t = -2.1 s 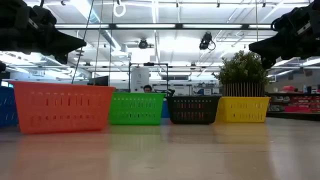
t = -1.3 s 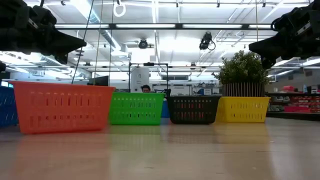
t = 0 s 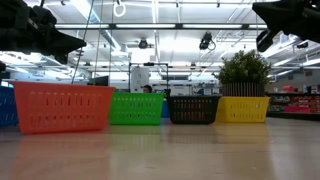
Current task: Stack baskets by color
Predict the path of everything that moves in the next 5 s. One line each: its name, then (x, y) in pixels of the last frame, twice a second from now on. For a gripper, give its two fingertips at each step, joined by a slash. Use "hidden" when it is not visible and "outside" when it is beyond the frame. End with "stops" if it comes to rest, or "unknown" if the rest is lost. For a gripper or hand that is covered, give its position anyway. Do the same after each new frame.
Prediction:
yellow plastic basket: (242, 109) (242, 109) (242, 109) (242, 109) (267, 92) (303, 106) (314, 109) stops
robot's right gripper: (251, 7)/(250, 8) (240, 48)/(240, 48) (243, 88)/(238, 90) (247, 117)/(243, 115) (287, 83)/(287, 84) outside outside outside outside outside (212, 60)/(213, 65)

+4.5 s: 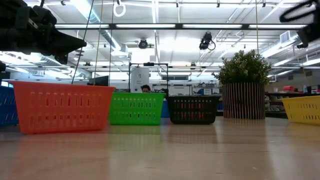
red plastic basket: hidden hidden hidden hidden hidden (190, 109) (190, 109) (190, 109) (190, 109) (190, 109) (198, 101)
robot's right gripper: outside (212, 60)/(213, 65) (190, 114)/(188, 111) (261, 81)/(261, 81) outside outside outside (225, 67)/(226, 70) (183, 89)/(187, 89) (175, 100)/(183, 99) (180, 107)/(181, 107)

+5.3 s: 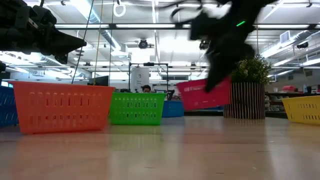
red plastic basket: (205, 93) (232, 99) (258, 104) (285, 110) stops
blue plastic basket: (168, 109) (168, 109) (168, 109) (168, 109) (168, 109) (168, 109) (168, 109) (169, 109) (165, 107) (160, 106) (173, 66)
robot's right gripper: (207, 92)/(207, 92) (299, 108)/(299, 108) outside/(316, 101) (306, 55)/(297, 60) (231, 55)/(233, 59) (157, 65)/(161, 67) (151, 91)/(158, 91) (155, 102)/(161, 100) (156, 106)/(160, 105) (159, 104)/(159, 104) (183, 64)/(183, 64)

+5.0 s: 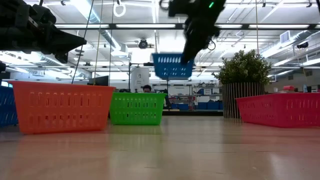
blue plastic basket: (173, 66) (225, 76) (225, 93) (226, 109) (226, 109) (226, 109) (228, 109) stops
robot's right gripper: (183, 64)/(183, 64) (249, 71)/(248, 71) (258, 98)/(258, 98) (250, 95)/(246, 94) (218, 60)/(215, 63) (173, 84)/(175, 86) (186, 95)/(188, 96) (188, 93)/(189, 93) (168, 49)/(169, 51) (132, 40)/(134, 45) (137, 77)/(139, 77)

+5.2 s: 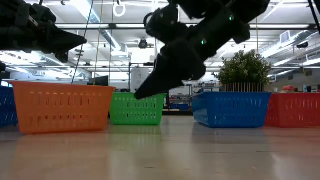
green plastic basket: (137, 109) (137, 108) (146, 82) (168, 97) (172, 107) stops
orange plastic basket: (62, 107) (61, 107) (61, 107) (61, 107) (61, 107) (61, 107) (61, 107) (63, 97) (67, 69) (72, 42) (86, 55)
robot's right gripper: (135, 96)/(136, 94) (138, 103)/(139, 102) (151, 70)/(151, 70) (174, 84)/(173, 84) (180, 90)/(180, 90) (175, 59)/(174, 64) (105, 3)/(108, 18) (28, 58)/(43, 61) (59, 94)/(62, 91) (60, 30)/(60, 31) (81, 51)/(82, 52)

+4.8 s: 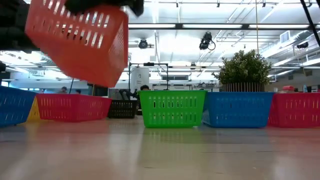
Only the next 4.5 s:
orange plastic basket: (79, 40) (96, 79) (109, 103) (107, 107) stops
robot's left gripper: (85, 41)/(84, 39) (86, 42)/(85, 41) (86, 42)/(85, 41) (86, 42)/(85, 41) (86, 42)/(85, 41) (86, 42)/(85, 41) (86, 42)/(85, 41) (86, 39)/(85, 37) outside (62, 29)/(61, 28)
robot's right gripper: (72, 8)/(72, 9) (86, 86)/(87, 86) (100, 96)/(101, 96) (98, 97)/(103, 97) (95, 48)/(102, 50) (99, 52)/(106, 53) outside/(197, 0) outside outside outside

